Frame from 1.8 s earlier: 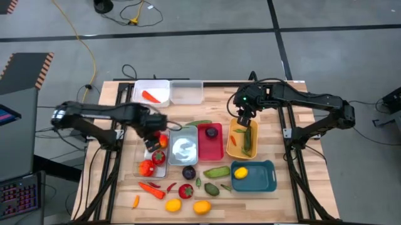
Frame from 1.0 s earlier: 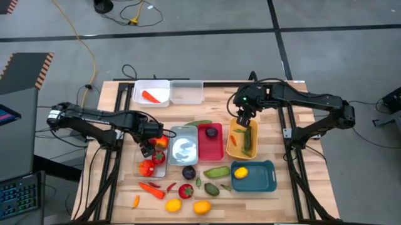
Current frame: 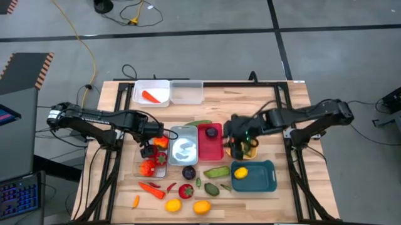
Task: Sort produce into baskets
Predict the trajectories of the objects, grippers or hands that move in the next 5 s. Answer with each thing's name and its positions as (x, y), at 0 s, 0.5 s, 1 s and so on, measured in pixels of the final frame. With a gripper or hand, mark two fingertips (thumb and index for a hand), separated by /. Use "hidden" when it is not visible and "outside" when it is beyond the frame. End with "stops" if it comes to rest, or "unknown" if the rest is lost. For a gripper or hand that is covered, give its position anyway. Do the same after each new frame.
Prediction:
orange-yellow mango: (202, 207) (202, 207) (202, 207) (202, 207) (202, 207) (202, 207) (202, 207) (203, 205) (203, 204) (228, 186) (244, 179)
robot's left gripper: (147, 136)/(151, 150) (152, 136)/(155, 150) (153, 136)/(156, 150) (153, 135)/(156, 150) (156, 135)/(157, 151) (157, 137)/(157, 153) (156, 136)/(158, 152) (156, 136)/(158, 152) (157, 136)/(158, 152) (162, 138)/(162, 154) (165, 139)/(164, 156)
robot's right gripper: (220, 147)/(221, 139) (207, 185)/(206, 177) (203, 198)/(200, 186) (204, 202)/(200, 186) (205, 206)/(204, 191) (210, 218)/(207, 201) (203, 218)/(200, 202) (205, 214)/(202, 200) (204, 213)/(202, 200) (230, 190)/(230, 177) (245, 186)/(246, 174)

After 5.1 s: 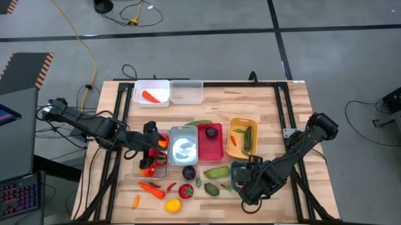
robot's left gripper: (166, 141)/(165, 158) (164, 150)/(161, 167) (162, 166)/(158, 184) (162, 185)/(156, 203) (163, 191)/(157, 207) (162, 189)/(157, 206) (158, 192)/(155, 210) (156, 196)/(154, 210) (158, 192)/(157, 204) (159, 189)/(158, 200) (158, 188)/(157, 196)
robot's right gripper: (245, 186)/(246, 174) (245, 187)/(247, 175) (245, 188)/(246, 175) (245, 189)/(246, 174) (244, 190)/(246, 174) (242, 192)/(244, 176) (241, 193)/(243, 177) stops

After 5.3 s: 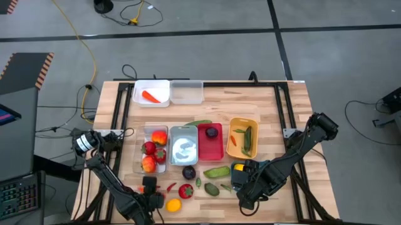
large orange carrot: (153, 194) (155, 206) (160, 173) (155, 137) (150, 102) (151, 88) (154, 89) stops
robot's left gripper: (158, 193)/(157, 200) (161, 204)/(159, 211) (165, 168)/(163, 174) (145, 111)/(146, 117) (151, 89)/(154, 95) (150, 85)/(154, 91) (150, 85)/(154, 91) (160, 89)/(163, 96) (172, 107)/(174, 115) (165, 127)/(166, 136) (163, 128)/(164, 138)
robot's right gripper: (239, 195)/(241, 179) (239, 195)/(241, 179) (239, 195)/(241, 179) (238, 195)/(241, 179) (237, 193)/(240, 178) (236, 193)/(239, 178) (236, 193)/(239, 178) (229, 199)/(232, 184) (221, 187)/(223, 172) (215, 178)/(216, 163) (214, 171)/(215, 156)

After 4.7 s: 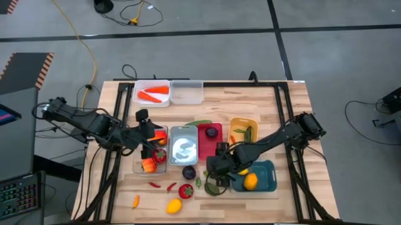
light green gourd: (217, 172) (217, 172) (217, 172) (217, 172) (217, 172) hidden hidden (195, 111) (188, 84) (188, 78) (188, 79)
robot's left gripper: (163, 128)/(164, 137) (163, 128)/(164, 138) (163, 128)/(164, 138) (163, 128)/(164, 138) (163, 128)/(164, 138) (164, 128)/(165, 138) (155, 120)/(156, 130) (145, 111)/(147, 121) (139, 100)/(143, 109) stops
robot's right gripper: (215, 174)/(215, 159) (216, 176)/(216, 161) (218, 179)/(217, 166) (219, 179)/(218, 168) (219, 177)/(218, 170) (215, 179)/(215, 172) (210, 168)/(208, 160) (198, 124)/(196, 117) (189, 83)/(190, 76) stops

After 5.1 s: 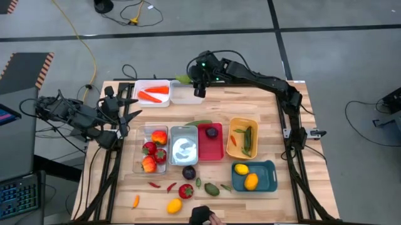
light green gourd: (188, 79) (190, 91) stops
green cucumber: (198, 124) (198, 124) (198, 124) (198, 124) (198, 124) (198, 123) (199, 120) (199, 120) (193, 105) (185, 87) (186, 96)
human hand: (205, 224)/(210, 216) (206, 224)/(211, 219) outside outside outside outside outside outside outside (196, 220)/(201, 211) (195, 221)/(200, 211)
robot's right gripper: (189, 83)/(191, 74) (189, 84)/(191, 75) (196, 103)/(196, 95) (196, 116)/(195, 109) (198, 123)/(195, 116) (199, 126)/(196, 119) (201, 124)/(199, 117) (201, 121)/(200, 117) (196, 111)/(195, 106) (188, 88)/(188, 83) (186, 89)/(186, 80)

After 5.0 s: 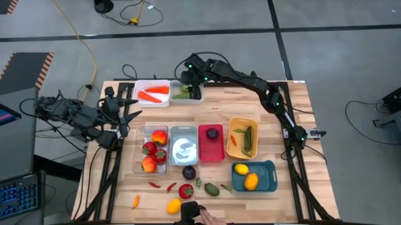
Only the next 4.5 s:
robot's left gripper: (139, 102)/(143, 111) (143, 106)/(146, 115) (167, 120)/(169, 134) (178, 133)/(179, 147) (185, 143)/(185, 157) (184, 168)/(182, 183) (185, 175)/(182, 189) stops
robot's right gripper: (186, 89)/(186, 80) (188, 97)/(187, 87) (194, 121)/(193, 111) (200, 136)/(199, 126) (204, 140)/(203, 130) (210, 152)/(209, 141) (216, 167)/(215, 155) (219, 181)/(221, 170) (218, 186)/(221, 176) (215, 190)/(219, 180)

